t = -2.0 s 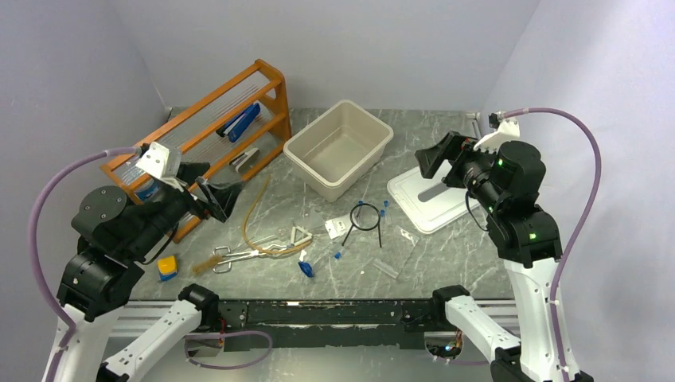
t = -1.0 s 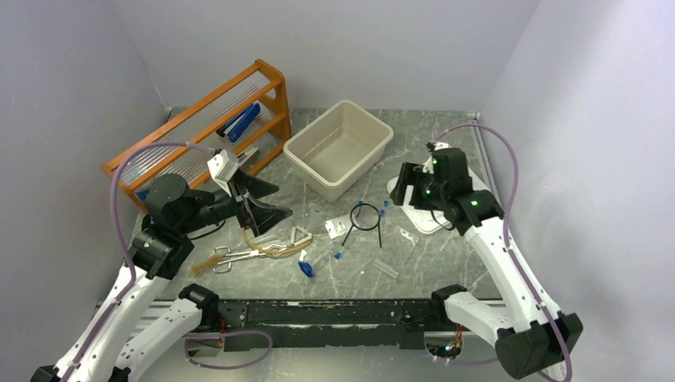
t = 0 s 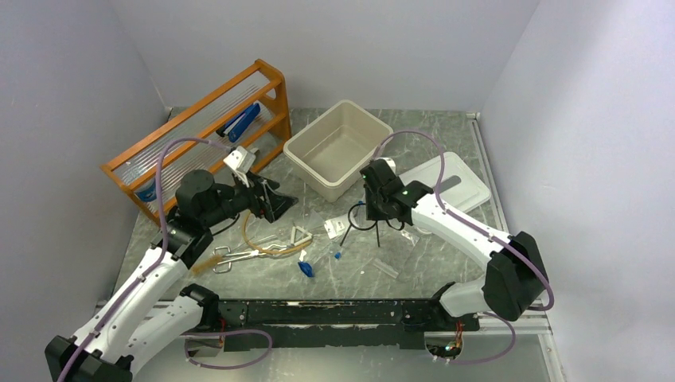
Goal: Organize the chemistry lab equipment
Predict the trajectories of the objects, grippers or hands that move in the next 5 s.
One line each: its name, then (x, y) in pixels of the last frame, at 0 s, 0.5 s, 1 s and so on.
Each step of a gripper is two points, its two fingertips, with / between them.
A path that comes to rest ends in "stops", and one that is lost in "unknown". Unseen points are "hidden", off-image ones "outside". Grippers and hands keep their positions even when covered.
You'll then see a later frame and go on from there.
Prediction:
black wire tripod stand: (362, 222) (358, 215) (353, 161) (342, 130) (340, 142) (339, 140) (337, 137) (335, 135) (335, 138) (337, 138) (336, 144)
robot's left gripper: (279, 184)/(296, 197) (272, 181)/(291, 194) (260, 172)/(284, 182) (249, 167)/(275, 173) (251, 169)/(277, 175) (253, 171)/(278, 177) (255, 171)/(280, 176) (286, 155)/(305, 153) (313, 143)/(328, 140) (322, 135)/(324, 134) (327, 133)/(327, 133)
robot's right gripper: (369, 214)/(374, 213) (368, 210)/(370, 210) (370, 162)/(372, 162) (352, 122)/(354, 122) (342, 136)/(344, 136) (338, 132)/(339, 133) (335, 131)/(336, 131) (334, 126)/(335, 126) (333, 128)/(334, 129) (335, 128)/(335, 129) (343, 134)/(345, 136)

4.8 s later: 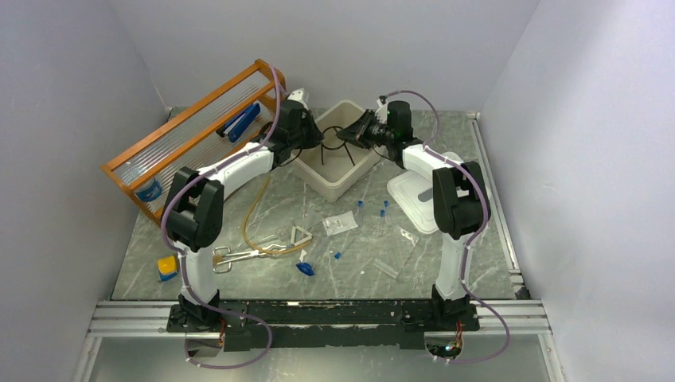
robot's left gripper: (324, 137)/(324, 137) (326, 136)/(331, 136) (320, 124)/(335, 124) (299, 123)/(317, 124) (277, 150)/(296, 152) (276, 155)/(295, 157) (266, 162)/(291, 166) (275, 194)/(293, 199) (263, 184)/(284, 189) stops
robot's right gripper: (338, 134)/(339, 135) (349, 131)/(352, 133) (343, 134)/(351, 136) (345, 136)/(349, 136) (351, 133)/(353, 134) (346, 128)/(354, 128) (352, 119)/(369, 120) (338, 209)/(353, 211) (325, 233)/(339, 241) (317, 243)/(328, 250) (319, 241)/(323, 244)

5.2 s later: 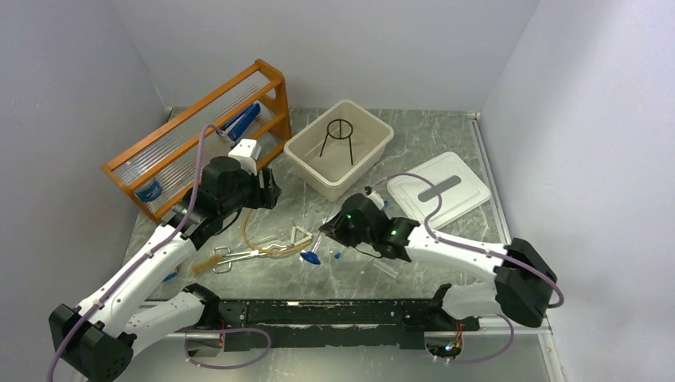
clear graduated cylinder with blue base: (320, 240) (342, 175) (341, 158) (338, 164) stops
robot's left gripper: (259, 186)/(280, 190) (250, 177)/(273, 181) (253, 178)/(276, 182) (253, 178)/(276, 182) (251, 178)/(275, 182) (251, 178)/(275, 182) (253, 179)/(278, 184) (262, 184)/(287, 193) (274, 207)/(294, 211) (249, 228)/(269, 228) (235, 239)/(247, 236)
robot's right gripper: (322, 229)/(326, 232) (347, 158)/(351, 161) (344, 149)/(349, 152) (340, 157)/(345, 160) (344, 164)/(348, 168) (342, 156)/(351, 164) (349, 130)/(364, 140) (357, 188)/(375, 191) (337, 227)/(350, 230) (314, 233)/(325, 235) (305, 231)/(315, 231)

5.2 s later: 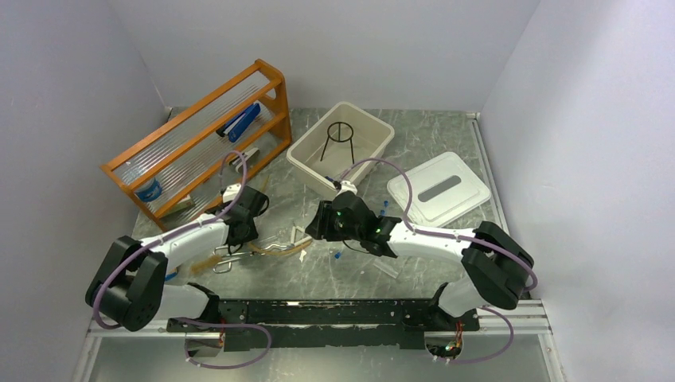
amber rubber tubing: (262, 229) (264, 227) (265, 221) (270, 196) (276, 161) (308, 132) (328, 128) (333, 139) (332, 153) (329, 161) (331, 161)
brown test tube brush: (214, 261) (218, 256) (225, 251) (232, 255) (239, 265) stops
robot's left gripper: (237, 238)/(247, 235) (244, 229)/(244, 229) (248, 201)/(248, 201) (263, 178)/(263, 178) (267, 133)/(268, 133) (297, 93)/(297, 93) (328, 106)/(328, 106) (326, 135)/(326, 135) (309, 151)/(312, 151) (294, 130)/(316, 132) (245, 125)/(277, 127)
robot's right gripper: (306, 230)/(317, 230) (310, 223)/(320, 223) (315, 213)/(326, 213) (316, 212)/(328, 212) (325, 189)/(338, 191) (359, 163)/(371, 168) (361, 174)/(373, 178) (361, 177)/(373, 181) (361, 179)/(372, 184) (355, 181)/(368, 186) (298, 205)/(314, 207)

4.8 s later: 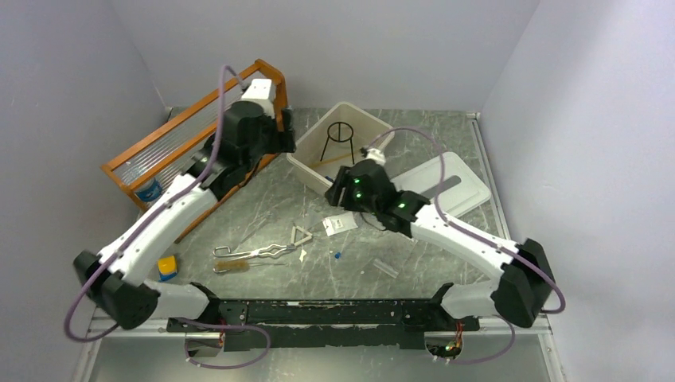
robot's left gripper: (265, 129)/(295, 131) (207, 114)/(244, 112) (191, 135)/(229, 131) (180, 135)/(219, 130) (185, 134)/(225, 130) (188, 134)/(227, 131) (191, 134)/(229, 131) (190, 131)/(227, 128) (200, 136)/(237, 135) (242, 150)/(272, 151) (252, 158)/(280, 159)
robot's right gripper: (326, 194)/(343, 197) (262, 219)/(278, 220) (255, 225)/(270, 226) (262, 221)/(272, 222) (271, 211)/(275, 211) (272, 211)/(280, 211) (276, 212)/(277, 212) (269, 177)/(271, 177) (325, 145)/(326, 146) (357, 150)/(358, 151) (356, 156)/(357, 156)

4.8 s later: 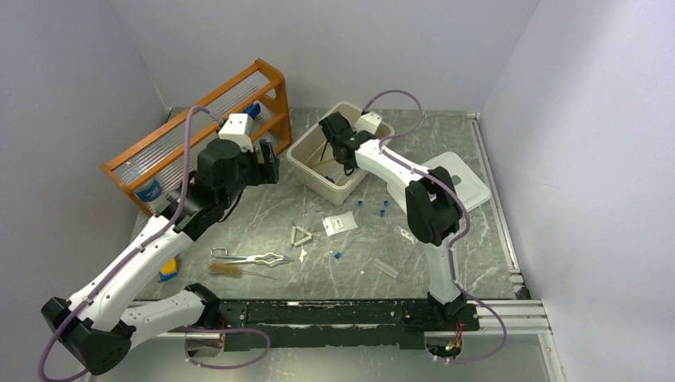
metal crucible tongs: (249, 260) (249, 260) (249, 260) (249, 260) (249, 260) (249, 260) (253, 254) (263, 250) (267, 247) (272, 239) (275, 219)
brown test tube brush: (234, 271) (234, 271) (234, 271) (234, 271) (234, 271) (234, 271) (237, 262) (247, 257) (249, 256) (255, 245) (259, 217)
robot's left gripper: (250, 158)/(279, 160) (252, 160)/(280, 161) (253, 160)/(281, 161) (235, 138)/(267, 138) (190, 114)/(228, 112) (204, 119)/(242, 119) (203, 120)/(241, 120) (206, 124)/(243, 124) (204, 124)/(241, 124) (181, 122)/(220, 119) (175, 122)/(215, 118)
robot's right gripper: (355, 154)/(356, 154) (355, 158)/(357, 159) (354, 152)/(360, 156) (338, 144)/(353, 149) (261, 231)/(277, 214) (263, 267)/(272, 246) (262, 258)/(265, 250) (275, 259)/(282, 250) (266, 250)/(268, 247) (275, 238)/(276, 237) (282, 210)/(283, 210)

